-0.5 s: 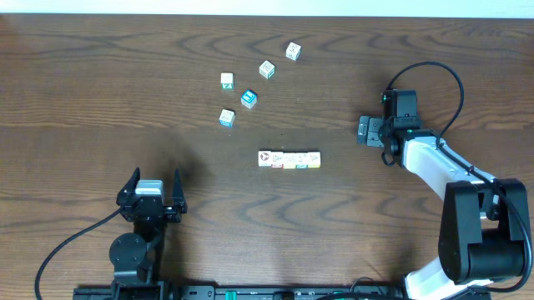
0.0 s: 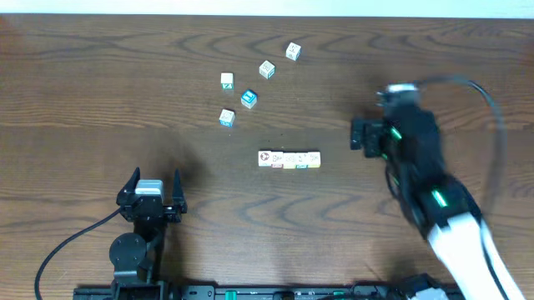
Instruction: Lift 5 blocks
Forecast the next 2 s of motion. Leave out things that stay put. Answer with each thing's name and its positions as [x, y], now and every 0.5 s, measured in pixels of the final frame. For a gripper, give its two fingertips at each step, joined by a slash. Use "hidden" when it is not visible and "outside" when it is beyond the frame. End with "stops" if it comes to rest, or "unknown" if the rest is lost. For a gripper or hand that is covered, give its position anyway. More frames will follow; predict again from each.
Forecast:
robot's right gripper: [358, 113]/[406, 109] [449, 136]/[514, 138] [396, 163]/[440, 164] [390, 169]/[433, 171] [390, 169]/[433, 171]

